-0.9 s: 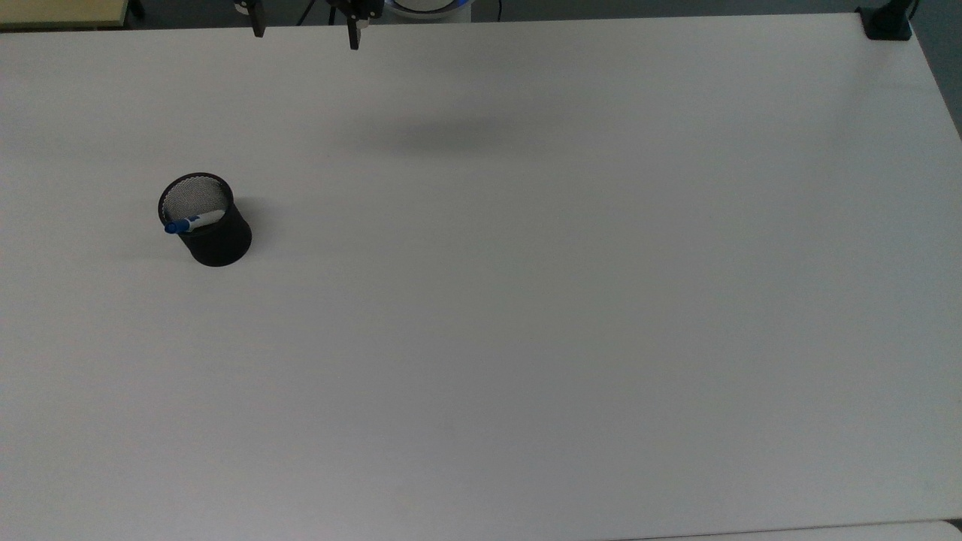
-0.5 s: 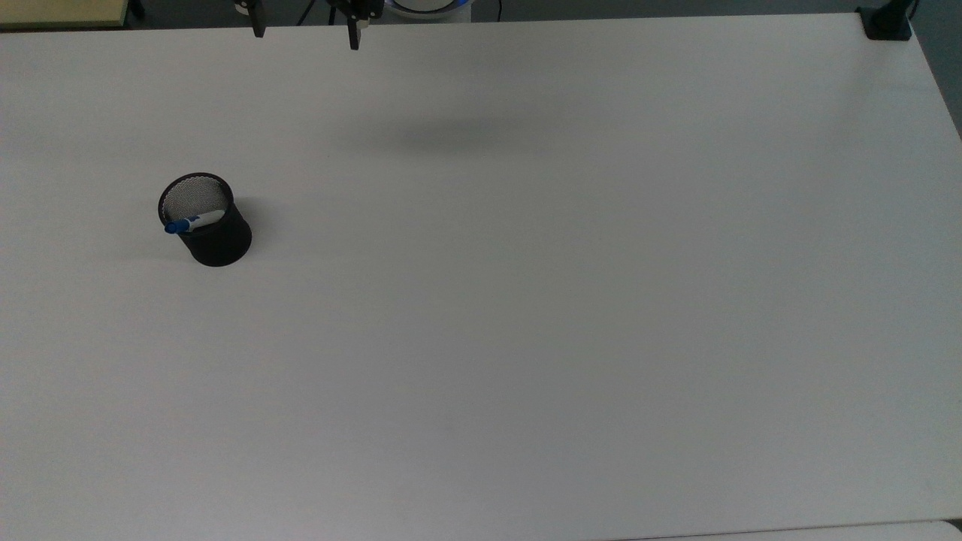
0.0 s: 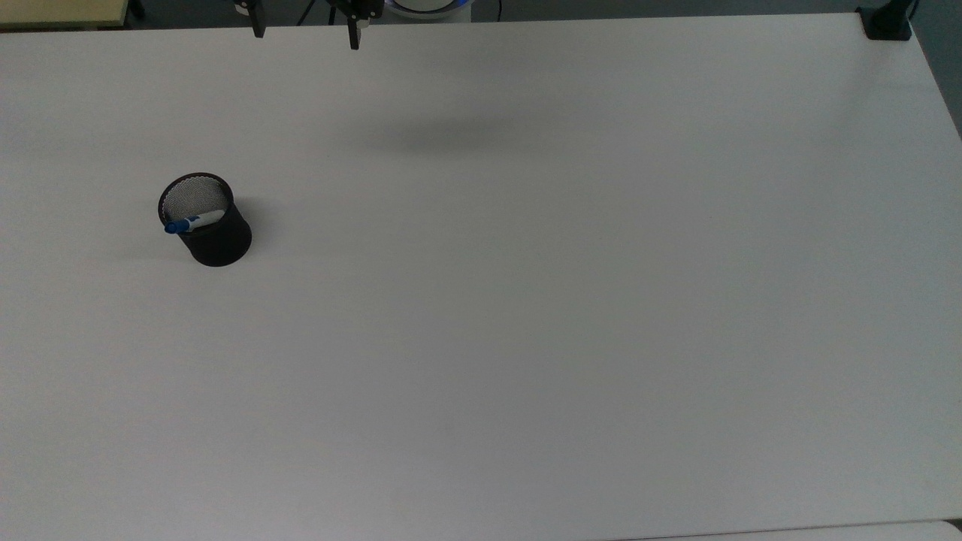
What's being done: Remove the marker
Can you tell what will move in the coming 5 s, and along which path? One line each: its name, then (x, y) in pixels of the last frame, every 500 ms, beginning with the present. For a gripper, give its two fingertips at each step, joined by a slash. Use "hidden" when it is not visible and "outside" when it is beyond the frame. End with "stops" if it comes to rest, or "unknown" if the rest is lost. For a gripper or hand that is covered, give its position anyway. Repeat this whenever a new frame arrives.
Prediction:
blue and white marker: (200, 221) (200, 221) (200, 221) (200, 221) (200, 221) (186, 215) (170, 129) (303, 149) (393, 202) (424, 241) (437, 248)
gripper: (264, 34)/(350, 44) (222, 44)/(307, 39) (146, 116)/(228, 120) (130, 194)/(207, 207) (157, 234)/(197, 242) (162, 234)/(176, 237) (130, 136)/(146, 139) (289, 146)/(304, 147) (391, 232)/(404, 232) (419, 280)/(433, 280) (402, 281)/(455, 280)

